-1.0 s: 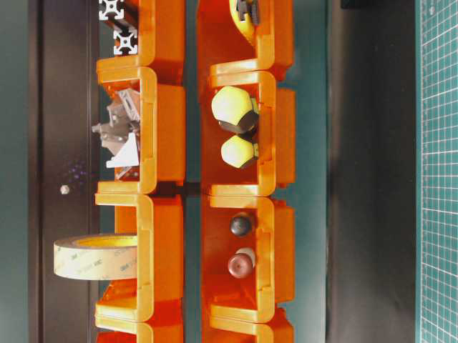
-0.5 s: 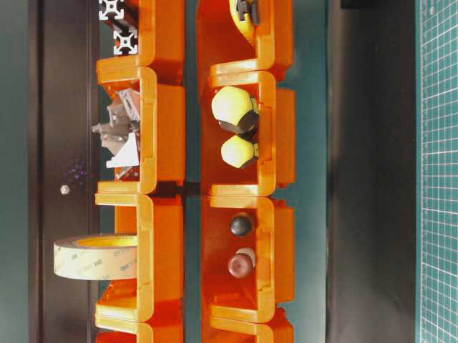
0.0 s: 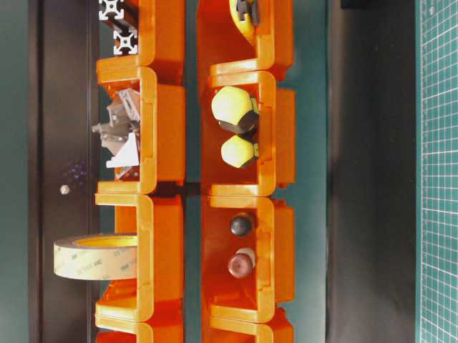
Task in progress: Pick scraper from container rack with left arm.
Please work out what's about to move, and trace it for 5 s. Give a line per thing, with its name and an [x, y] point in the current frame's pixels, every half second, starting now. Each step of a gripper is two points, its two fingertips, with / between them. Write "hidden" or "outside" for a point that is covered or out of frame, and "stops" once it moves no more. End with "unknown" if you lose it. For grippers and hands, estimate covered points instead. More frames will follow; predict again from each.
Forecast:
scraper with wooden handle: hidden hidden hidden hidden hidden hidden hidden hidden [179, 280] [259, 179] [324, 158]
black robot gripper: outside outside outside outside outside outside outside outside outside [206, 180]/[245, 196] [262, 176]/[299, 192]

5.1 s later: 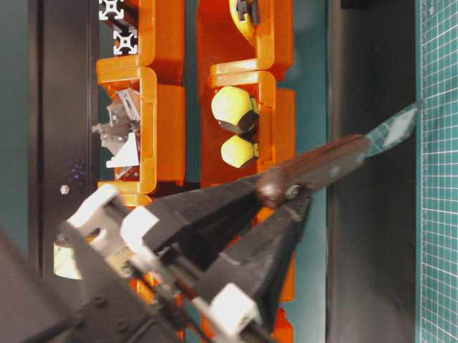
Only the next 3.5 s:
scraper with wooden handle: [333, 159] [382, 173] [417, 184] [451, 139] [447, 145] stops
black robot gripper: [273, 176]/[309, 191] [311, 162]/[387, 203] [355, 218]/[437, 256] [382, 300]/[443, 336] [293, 340]/[383, 342] outside outside outside

